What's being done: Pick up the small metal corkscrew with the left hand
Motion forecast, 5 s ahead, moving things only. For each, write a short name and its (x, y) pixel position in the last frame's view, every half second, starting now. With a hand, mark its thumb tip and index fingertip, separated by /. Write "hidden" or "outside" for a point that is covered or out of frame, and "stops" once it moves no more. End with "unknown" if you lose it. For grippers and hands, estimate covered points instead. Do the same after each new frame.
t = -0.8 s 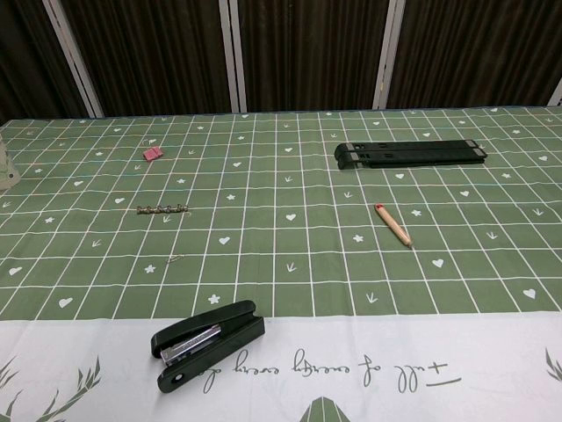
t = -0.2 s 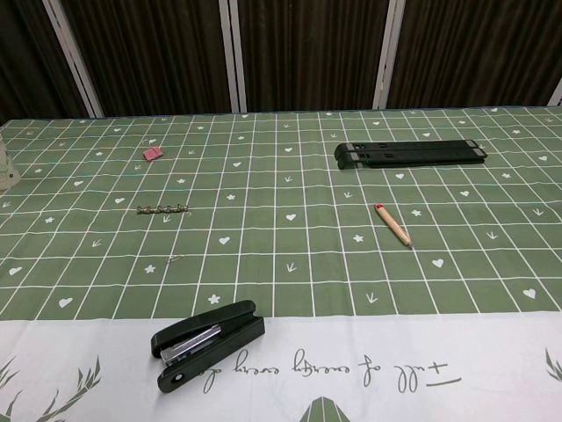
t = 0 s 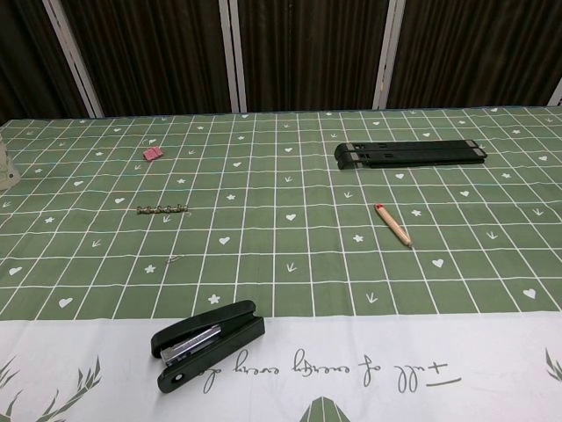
small metal corkscrew: (162, 209) (162, 209) (162, 209) (162, 209) (162, 209) (162, 209) (164, 211) (173, 203) (169, 189) (163, 177) (158, 185)
left robot hand: outside (131, 174)/(139, 158) (150, 189)/(156, 174) (175, 204)/(179, 190) (183, 215)/(184, 203) (185, 216)/(184, 205) (185, 216)/(184, 206) (190, 203)/(189, 194) (179, 186)/(177, 177) (165, 173)/(162, 164) (154, 177)/(148, 169)

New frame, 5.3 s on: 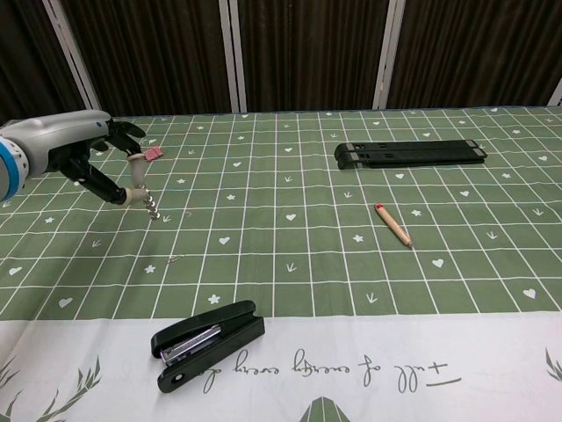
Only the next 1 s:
small metal corkscrew: (149, 202) (165, 227) (169, 232)
left robot hand: (145, 194)/(140, 186) (162, 217)/(155, 209) (166, 223)/(160, 215)

